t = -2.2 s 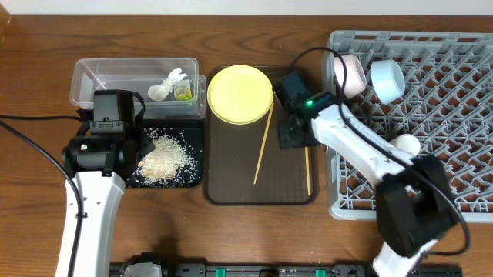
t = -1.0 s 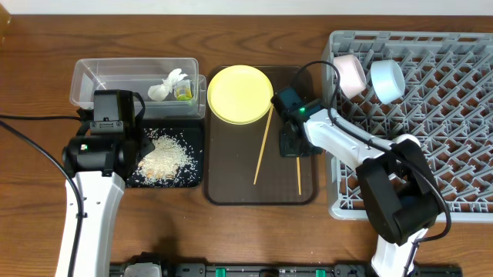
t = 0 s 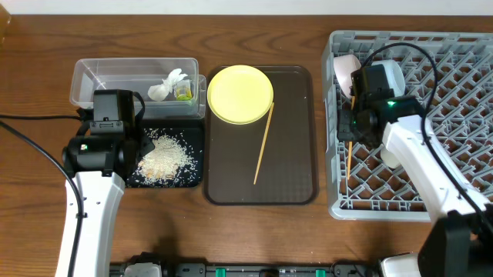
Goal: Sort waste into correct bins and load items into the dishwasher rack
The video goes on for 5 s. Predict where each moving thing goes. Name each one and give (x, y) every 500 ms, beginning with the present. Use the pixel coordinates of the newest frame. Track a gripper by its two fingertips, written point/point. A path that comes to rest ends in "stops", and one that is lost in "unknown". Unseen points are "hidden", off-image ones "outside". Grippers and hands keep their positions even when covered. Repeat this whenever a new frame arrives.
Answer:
wooden chopstick: (263, 143) (263, 143) (263, 143) (267, 143) (284, 142) (307, 143) (331, 146) (341, 150) stops
yellow plate: (240, 95) (240, 95) (240, 95) (240, 95) (240, 95) (240, 95) (240, 95) (240, 95) (240, 95) (241, 96) (248, 103)
robot's right gripper: (351, 131)/(352, 131) (335, 111)/(349, 111) (265, 120)/(281, 118) (264, 145)/(274, 144) (284, 146)/(284, 146) (325, 115)/(325, 115) (349, 130)/(349, 130) (331, 102)/(342, 103) (265, 84)/(279, 81) (261, 105)/(273, 104) (276, 114)/(279, 115)

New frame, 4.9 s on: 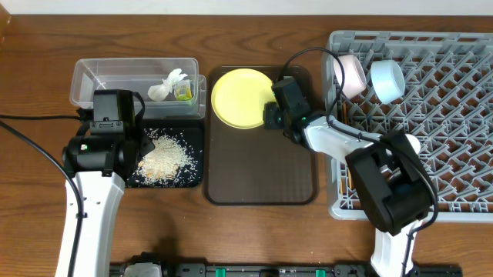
yellow plate: (243, 99) (262, 115) (309, 92) (342, 106) (374, 120) (374, 121) (378, 131) (381, 139) stops
robot's left gripper: (116, 151)/(138, 138) (116, 151)/(138, 138) (116, 151)/(138, 138) (116, 151)/(138, 138) (116, 151)/(140, 136) (138, 137)/(168, 127) (149, 168)/(176, 162) (132, 173)/(171, 169) stops
robot's right gripper: (267, 112)/(276, 112) (295, 108)/(295, 108) (352, 84)/(352, 84) (438, 87)/(438, 87) (412, 100)/(413, 100) (377, 108)/(393, 108) (378, 140)/(392, 142) (372, 163)/(415, 169) (372, 169)/(415, 176) (377, 167)/(422, 172) (369, 155)/(416, 153)

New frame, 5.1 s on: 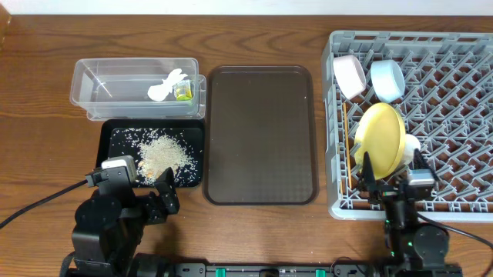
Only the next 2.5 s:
robot's left gripper: (130, 174)/(172, 170) (130, 174)/(172, 170) (130, 174)/(172, 170) (130, 176)/(172, 172) (135, 169)/(173, 165) (141, 158)/(178, 157)
robot's right gripper: (367, 153)/(412, 150) (357, 160)/(400, 156) stops

